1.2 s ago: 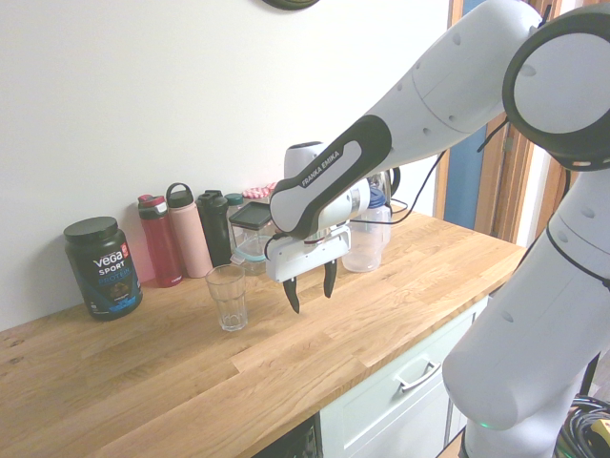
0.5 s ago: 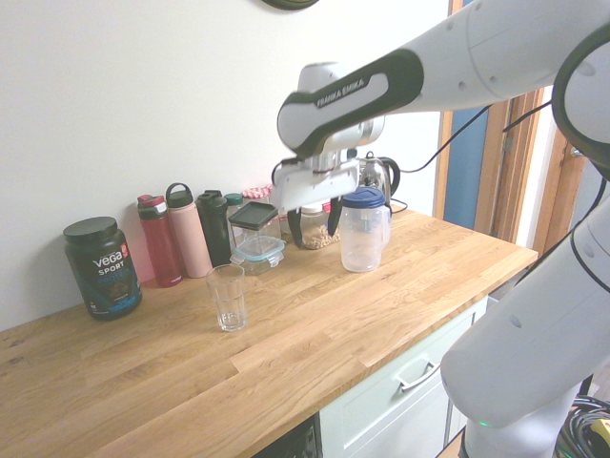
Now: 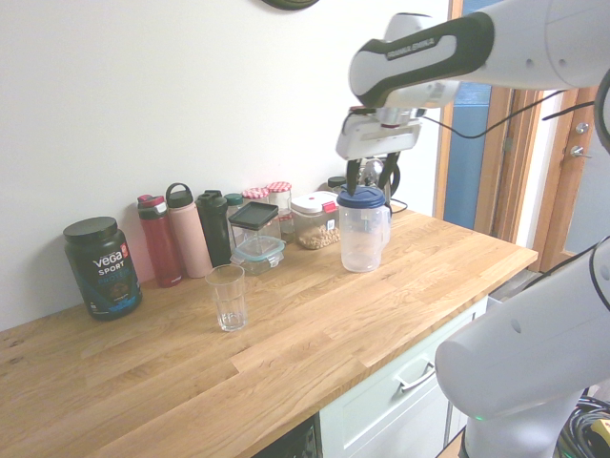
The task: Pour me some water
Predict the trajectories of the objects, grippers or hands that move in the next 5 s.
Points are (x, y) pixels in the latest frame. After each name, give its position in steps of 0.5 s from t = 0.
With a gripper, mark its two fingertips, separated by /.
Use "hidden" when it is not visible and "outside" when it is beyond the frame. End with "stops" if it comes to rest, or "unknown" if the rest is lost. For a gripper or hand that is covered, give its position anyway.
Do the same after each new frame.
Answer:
clear pitcher with blue lid: (363, 230) (363, 230) (363, 230) (363, 230) (363, 229) (355, 228) (329, 223) (303, 219) (290, 225) (285, 239) (283, 246)
robot gripper: (351, 196)/(379, 190) (359, 211)/(385, 204) (366, 226)/(390, 218) (373, 235)/(393, 226) (377, 230)/(390, 224) (372, 225)/(381, 219) (349, 215)/(356, 210) (327, 204)/(331, 201) (310, 205)/(313, 202) (299, 216)/(302, 213) (293, 225)/(296, 221)

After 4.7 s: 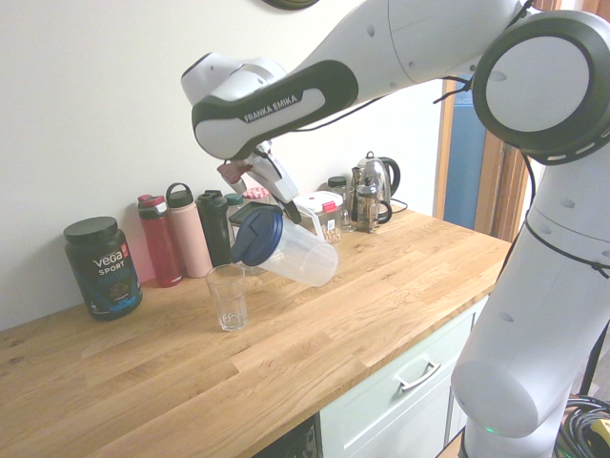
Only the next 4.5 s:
clear pitcher with blue lid: (285, 246) (281, 245) (281, 230) (282, 214) (286, 202) (313, 216) (341, 230) (360, 239) (362, 236) (363, 234)
robot gripper: (297, 223)/(300, 219) (289, 226)/(292, 222) (292, 209)/(295, 205) (295, 191)/(298, 187) (301, 177)/(304, 173) (327, 196)/(332, 192) (353, 215)/(360, 211) (369, 227)/(379, 223) stops

